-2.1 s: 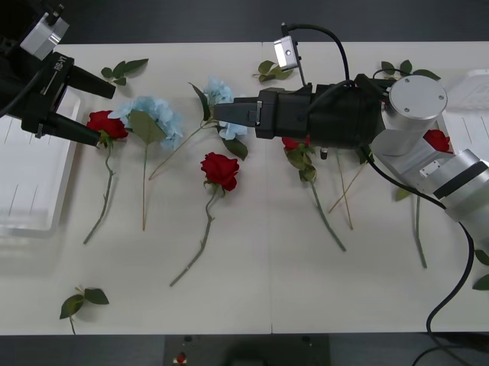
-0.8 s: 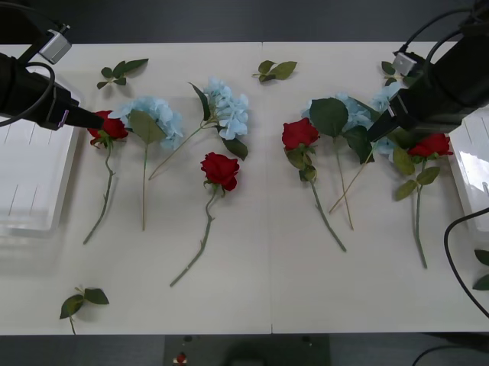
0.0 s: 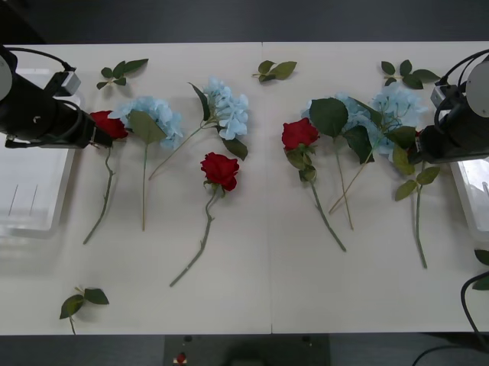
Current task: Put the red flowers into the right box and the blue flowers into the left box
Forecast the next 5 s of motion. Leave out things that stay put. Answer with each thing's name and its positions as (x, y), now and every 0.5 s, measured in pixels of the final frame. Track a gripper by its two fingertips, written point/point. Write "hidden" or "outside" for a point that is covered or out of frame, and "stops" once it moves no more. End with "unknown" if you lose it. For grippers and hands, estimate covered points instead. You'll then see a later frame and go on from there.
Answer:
red rose with bare stem: (106, 159) (106, 159) (106, 159) (106, 159) (106, 159) (106, 159) (102, 151) (97, 121) (98, 88) (147, 69) (194, 61)
red rose with leafy stem: (421, 179) (421, 179) (421, 179) (421, 179) (421, 179) (419, 179) (414, 173) (429, 142) (486, 95) hidden hidden
blue hydrangea: (385, 133) (385, 133) (385, 133) (384, 132) (384, 132) (383, 132) (379, 129) (373, 121) (381, 122) stops
robot's left gripper: (108, 142)/(71, 142) (118, 161)/(79, 160) (122, 167)/(84, 167) (129, 169)/(90, 166) (131, 171)/(93, 170) (121, 172)/(102, 172) (114, 172)/(113, 172) (96, 138)/(96, 138) (105, 111)/(105, 111) (150, 99)/(150, 99) (208, 100)/(208, 100)
robot's right gripper: (414, 159)/(461, 154) (404, 165)/(447, 164) (404, 167)/(447, 168) (390, 166)/(430, 169) (392, 167)/(432, 170) (400, 169)/(423, 170) (408, 171)/(409, 171) (432, 136)/(432, 136) outside outside outside

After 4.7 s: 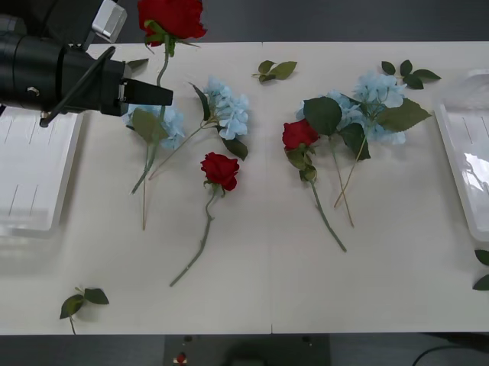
red rose with bare stem: (166, 65) (212, 58) (255, 56) (265, 60) (265, 61) stops
robot's left gripper: (171, 97)/(171, 97) (222, 107)/(222, 106) (264, 80)/(264, 80) (273, 83)/(273, 83) stops
robot's right gripper: outside outside outside (431, 104)/(463, 105) (382, 93)/(396, 94) (359, 123)/(354, 123) (305, 157)/(300, 141) (241, 169)/(245, 148) (223, 151)/(232, 132) (212, 146)/(215, 141) (213, 142)/(213, 142)

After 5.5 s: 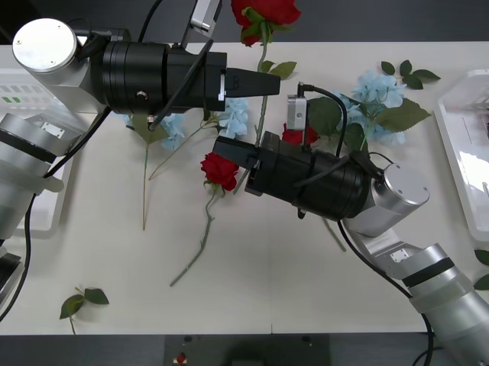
red rose with bare stem: (264, 65) (347, 71) (430, 77) hidden hidden hidden hidden hidden hidden hidden hidden
blue hydrangea: (148, 139) (148, 139) (148, 139) (148, 139) (148, 139) (148, 139) (148, 139) (152, 140) (153, 139) (154, 138) (136, 90)
robot's left gripper: (277, 83)/(269, 86) (278, 78)/(269, 82) (241, 84)/(229, 82) (187, 116)/(170, 101) (144, 138)/(116, 126) (129, 150)/(93, 142) (157, 171)/(122, 167) (159, 175)/(123, 168) (156, 180)/(130, 173) (146, 176)/(145, 176) (132, 127)/(131, 127)
robot's right gripper: (214, 141)/(214, 141) (270, 149)/(270, 149) (402, 137)/(402, 137) outside outside outside outside outside (428, 156)/(465, 159) (352, 137)/(388, 149) (332, 134)/(367, 147)

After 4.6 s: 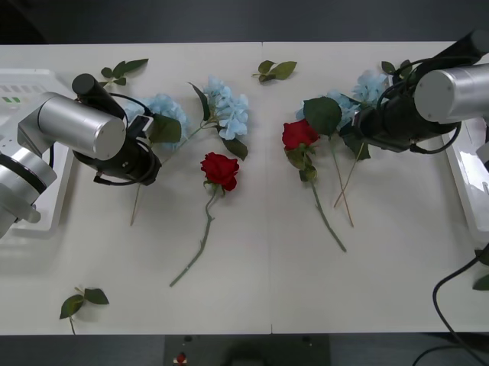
blue hydrangea: (154, 138) (132, 79) (55, 55) (2, 55) (9, 82) (15, 110) (21, 137) stops
blue hydrangea: (381, 122) (381, 122) (380, 120) (377, 117) (386, 114) (394, 111) (402, 108) (402, 116) stops
blue hydrangea with dark leaves: (335, 136) (335, 136) (340, 138) (344, 140) (358, 140) (371, 140) (385, 140) (383, 151) stops
robot's left gripper: (146, 174)/(146, 174) (123, 121)/(123, 121) (53, 105)/(52, 105) outside outside outside (3, 122)/outside (15, 98)/outside (97, 97)/(63, 83) (186, 135)/(160, 110) (203, 137)/(174, 115)
robot's right gripper: (344, 134)/(380, 145) (333, 134)/(367, 147) (344, 136)/(363, 143) (354, 140)/(358, 142) (356, 133)/(357, 133) (386, 123)/(386, 123) (392, 128)/(403, 132) (396, 131)/(429, 141) (415, 119)/(453, 125) (402, 122)/(428, 124) (396, 129)/(413, 130)

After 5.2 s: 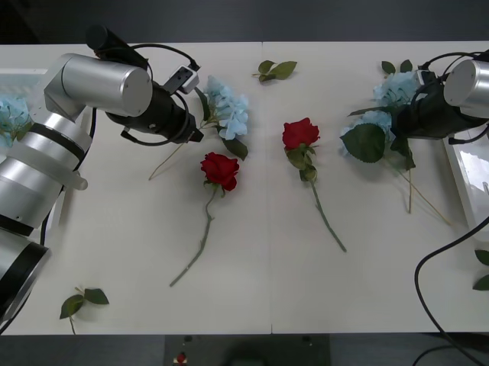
blue hydrangea: (214, 122) (214, 122) (214, 122) (214, 122) (217, 125) (207, 105) (147, 60) (48, 36) (4, 85) (2, 124) (3, 122)
blue hydrangea: (403, 117) (401, 116) (412, 91) (419, 52) (369, 43) (303, 45) (269, 44) (252, 51) (227, 56) (202, 57) (181, 55)
robot's left gripper: (200, 135)/(170, 115) (201, 145)/(173, 123) (208, 152)/(181, 129) (203, 161)/(177, 138) (198, 156)/(187, 146) (190, 138)/(190, 138) (134, 88)/(134, 88) outside outside outside outside
robot's right gripper: (398, 130)/(405, 130) (401, 130)/(402, 130) (407, 112)/(407, 112) (424, 57)/(424, 57) (353, 65)/(353, 65) (282, 65)/(282, 65) (255, 64)/(255, 64) (237, 65)/(237, 65) (214, 83)/(214, 83) (181, 83)/(182, 83) (167, 81)/(167, 81)

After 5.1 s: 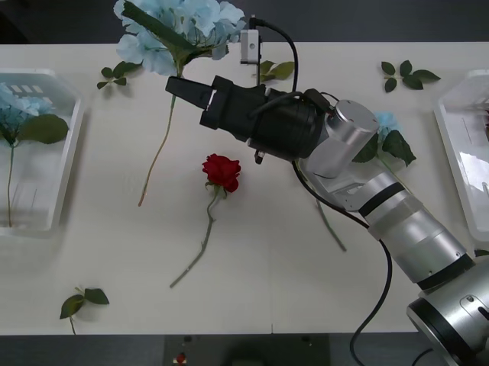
blue hydrangea: (177, 55) (176, 53) (176, 53) (176, 53) (174, 53) (174, 53) (176, 53) (156, 45) (75, 24) (5, 27) (4, 44)
robot's left gripper: outside outside (52, 128)/(53, 117) (112, 159)/(125, 146) (152, 174)/(165, 160) (172, 169)/(177, 165) (177, 167)/(177, 167) (176, 161)/(176, 161) (83, 114)/(83, 114) outside outside
robot's right gripper: (166, 79)/(166, 79) (166, 77)/(166, 77) (166, 77)/(166, 77) (160, 74)/(161, 74) (162, 75)/(163, 75) (162, 75)/(163, 75) (162, 75)/(163, 75) (153, 76)/(170, 77) (165, 82)/(182, 80) (290, 140)/(304, 134) (365, 152)/(394, 131)

